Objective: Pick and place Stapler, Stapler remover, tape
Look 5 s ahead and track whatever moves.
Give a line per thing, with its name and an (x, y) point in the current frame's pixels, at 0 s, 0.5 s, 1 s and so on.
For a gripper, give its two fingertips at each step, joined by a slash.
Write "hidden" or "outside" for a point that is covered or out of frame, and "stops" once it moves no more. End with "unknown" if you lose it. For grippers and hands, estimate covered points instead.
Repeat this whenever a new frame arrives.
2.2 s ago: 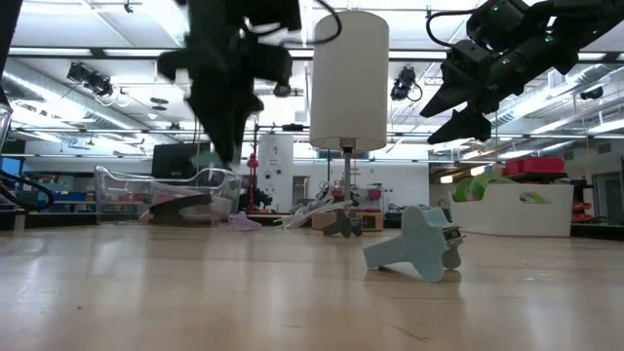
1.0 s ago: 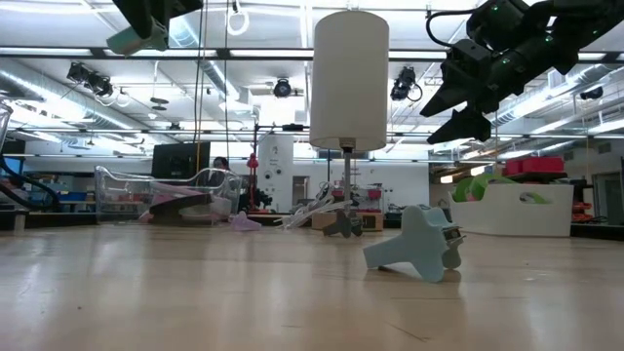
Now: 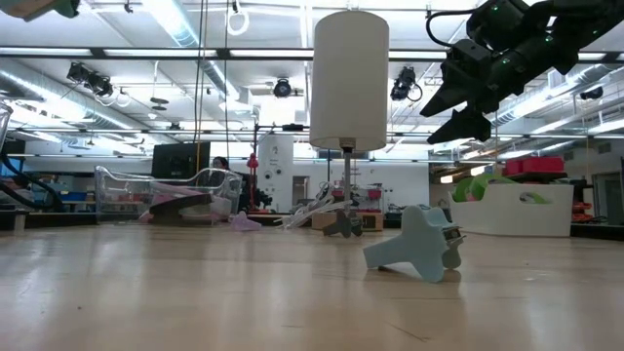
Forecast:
robot's left gripper: (60, 7)/outside outside outside outside outside outside outside outside outside outside (162, 4)/outside

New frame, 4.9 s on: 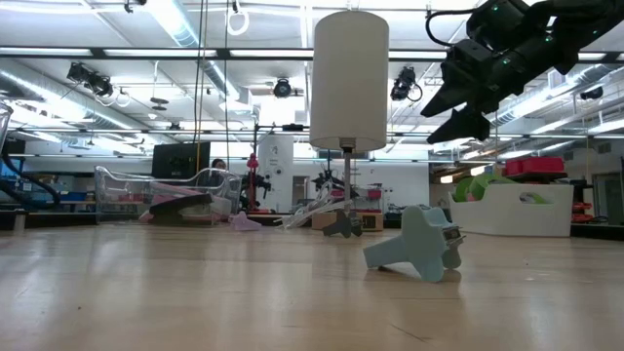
robot's left gripper: (143, 2)/outside (233, 11)/outside (258, 26)/(255, 17) (258, 28)/(256, 18) (255, 30)/(253, 21) (254, 31)/(253, 22) stops
robot's right gripper: (421, 116)/(428, 141) (422, 115)/(427, 140) (425, 102)/(426, 132) (410, 65)/(408, 96) (377, 70)/(378, 95) (362, 151)/(366, 166) (341, 187)/(349, 193) (336, 188)/(348, 196) (325, 173)/(337, 182) (345, 197)/(362, 207) (339, 191)/(345, 197)

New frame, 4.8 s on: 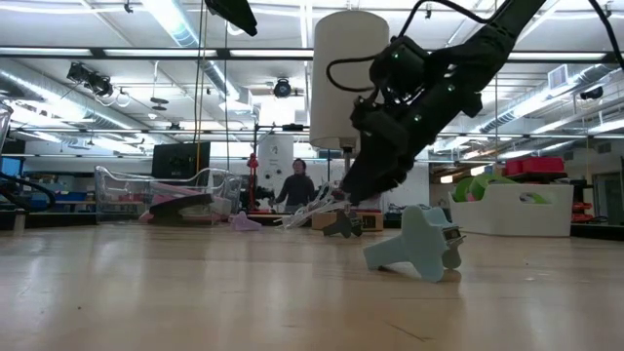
dark gray staple remover: (343, 224) (343, 224) (343, 224) (341, 223) (339, 222) (331, 163) (333, 69) hidden hidden hidden hidden
robot's left gripper: (254, 33)/(253, 27) (254, 34)/(253, 28) (254, 34)/(253, 28) (253, 34)/(253, 29) (253, 34)/(253, 29) (253, 34)/(253, 29) (276, 8)/outside outside (316, 0)/outside outside outside
robot's right gripper: (341, 191)/(351, 201) (335, 209)/(343, 213) (337, 226)/(347, 228) (342, 230)/(350, 231) (344, 229)/(346, 230) (334, 176)/(335, 179) (338, 72)/(338, 77) outside/(344, 6) outside stops

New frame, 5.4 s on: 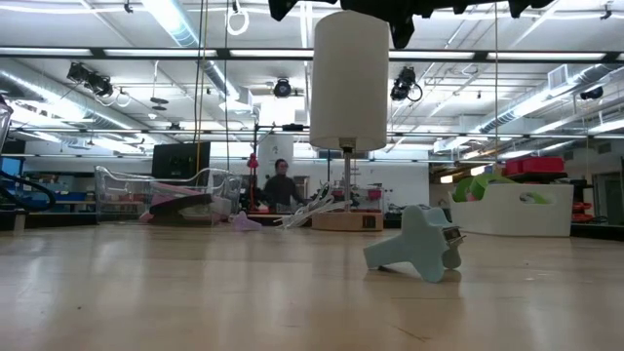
robot's right gripper: outside outside outside outside outside outside outside outside outside outside outside/(370, 2)

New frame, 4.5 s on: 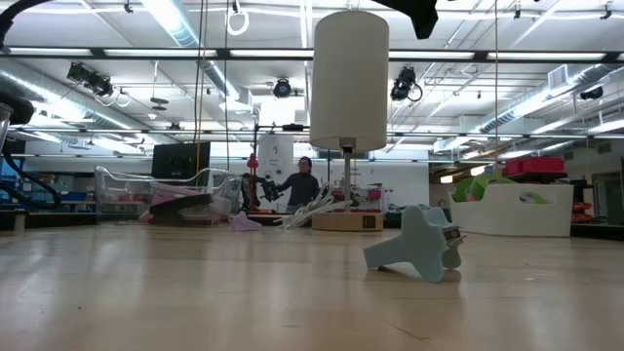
robot's left gripper: outside outside outside outside (278, 66)/(281, 58) (267, 143)/(273, 143) (257, 168)/(260, 170) (239, 168)/(243, 170) (237, 159)/(240, 163) (240, 176)/(247, 183) (241, 185)/(246, 197)
robot's right gripper: outside outside/(370, 2) outside/(376, 24) (390, 2)/(382, 37) (391, 3)/(383, 38) (392, 6)/(385, 42) (395, 14)/(389, 50) (389, 20)/(386, 52) (388, 17)/(385, 50) (386, 13)/(383, 47) (386, 11)/(383, 45)

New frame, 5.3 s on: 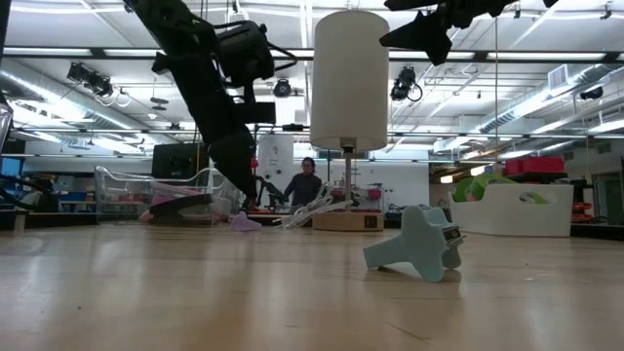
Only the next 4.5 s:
robot's left gripper: (249, 188)/(253, 197) (249, 202)/(254, 207) (266, 197)/(270, 204) (270, 175)/(277, 180) (217, 194)/(214, 199) (216, 199)/(217, 199) (189, 197)/(190, 197) (182, 196)/(182, 196) (225, 171)/(225, 171) (276, 157)/(276, 157)

